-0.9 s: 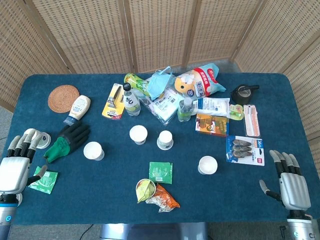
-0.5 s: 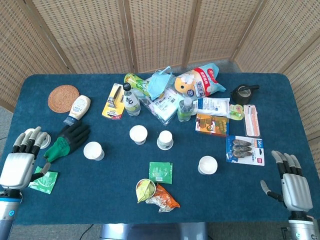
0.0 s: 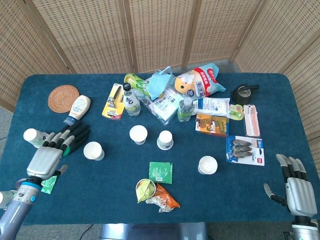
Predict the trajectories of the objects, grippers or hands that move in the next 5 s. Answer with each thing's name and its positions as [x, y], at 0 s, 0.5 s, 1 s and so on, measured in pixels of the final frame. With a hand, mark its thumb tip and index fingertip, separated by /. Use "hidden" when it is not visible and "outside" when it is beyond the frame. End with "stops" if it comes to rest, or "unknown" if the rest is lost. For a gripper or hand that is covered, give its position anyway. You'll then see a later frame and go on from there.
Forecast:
white paper cup: [94, 151] [94, 151] [93, 151] [89, 148] [85, 147] [96, 151] [106, 152] [106, 152] [106, 152] [105, 152] [101, 150]
left robot hand: [66, 166]/[73, 136] [87, 163]/[95, 138] [92, 161]/[99, 140] [89, 156]/[95, 139] [86, 153]/[94, 140] [95, 157]/[107, 144] [98, 160]/[111, 136] [90, 160]/[101, 134] [91, 158]/[100, 134] [96, 157]/[103, 138] [94, 154]/[100, 138]
right robot hand: [266, 185]/[278, 155] [270, 185]/[283, 156] [274, 188]/[289, 158] [274, 188]/[289, 159] [275, 188]/[290, 159] [278, 190]/[293, 161] [279, 191]/[295, 162] [277, 191]/[292, 162] [276, 192]/[292, 162] [278, 192]/[294, 163] [278, 192]/[295, 164]

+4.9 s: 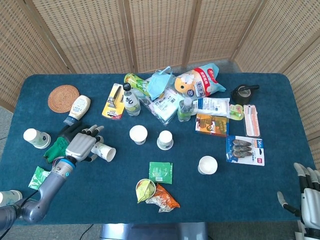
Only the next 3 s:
white paper cup: [103, 151] [92, 145] [92, 147] [97, 151] [99, 155] stops
left robot hand: [96, 155]/[102, 139] [86, 149]/[94, 134] [87, 150]/[99, 139] [93, 154]/[106, 144] [93, 159]/[111, 139] [79, 154]/[89, 128] [45, 159]/[42, 129]
right robot hand: [278, 193]/[295, 164] [277, 192]/[293, 164] [276, 191]/[292, 163] [278, 193]/[294, 164] [279, 192]/[295, 164] [279, 187]/[294, 158] [279, 185]/[294, 155]

